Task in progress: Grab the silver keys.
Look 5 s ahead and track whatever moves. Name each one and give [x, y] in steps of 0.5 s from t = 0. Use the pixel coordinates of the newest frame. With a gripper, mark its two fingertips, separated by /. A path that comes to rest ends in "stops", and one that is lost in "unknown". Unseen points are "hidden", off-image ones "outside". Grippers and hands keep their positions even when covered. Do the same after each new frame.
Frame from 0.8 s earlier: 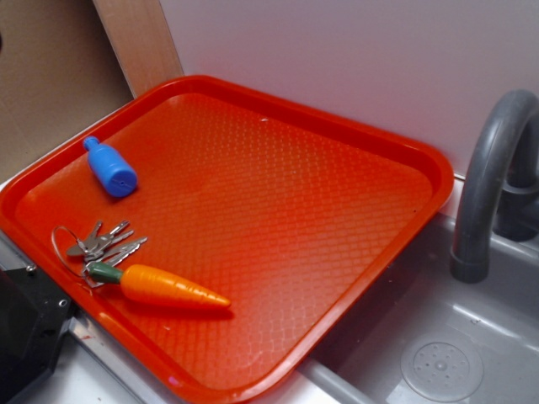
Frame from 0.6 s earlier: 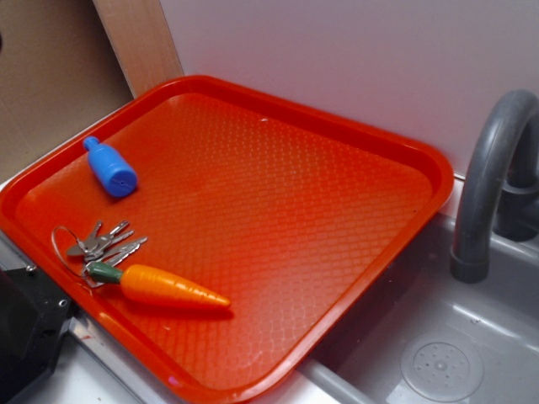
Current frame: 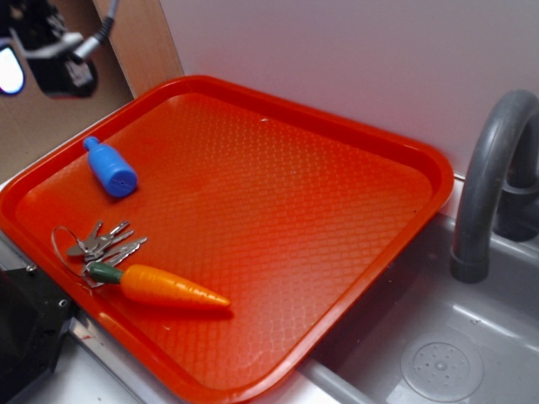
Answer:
robot's right gripper: [15, 87]/[70, 88] [3, 122]/[71, 118] [0, 172]/[60, 160] outside/[41, 216] [51, 231]/[107, 224] [55, 228]/[112, 223] [48, 232]/[105, 228] [42, 236]/[96, 234] [58, 251]/[84, 250] [64, 253]/[79, 253] [67, 216]/[83, 215]

